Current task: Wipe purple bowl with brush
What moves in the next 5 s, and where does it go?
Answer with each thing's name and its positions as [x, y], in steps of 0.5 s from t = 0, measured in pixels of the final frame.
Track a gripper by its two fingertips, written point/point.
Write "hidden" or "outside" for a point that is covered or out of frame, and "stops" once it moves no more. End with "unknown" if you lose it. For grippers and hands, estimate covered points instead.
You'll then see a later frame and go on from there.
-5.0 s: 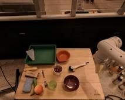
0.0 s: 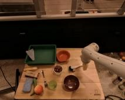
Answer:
robot's right gripper: [85, 70]/[81, 58] [84, 69]/[81, 57] [84, 68]/[81, 57] [84, 68]/[82, 56] [85, 68]/[83, 57] [86, 68]/[84, 57] [87, 69]/[85, 58] [88, 69]/[86, 59] [88, 68]/[86, 60] [87, 70]/[84, 60] [85, 71]/[81, 60]

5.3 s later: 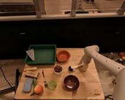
white dish brush with black bristles: [77, 67] [77, 67] [77, 67] [77, 67] [78, 68] [78, 68] [78, 68] [78, 68] [78, 68] [78, 68] [77, 69]
robot's right gripper: [84, 69]/[81, 63] [83, 66]/[82, 65] [84, 65]/[84, 65] [85, 64]/[84, 64] [86, 63]/[86, 62] [87, 63]/[87, 62] [88, 63]/[88, 62] [89, 64]/[88, 63] [88, 65]/[88, 64] [86, 67]/[86, 66] [85, 69]/[85, 68]

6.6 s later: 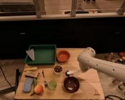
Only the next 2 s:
white dish brush with black bristles: [75, 72] [75, 77] [75, 81] [75, 81] [76, 79]
robot's right gripper: [83, 71]/[83, 70] [82, 71]/[82, 71] [82, 77]/[81, 76] [85, 80]/[84, 79] [83, 75]/[82, 74]

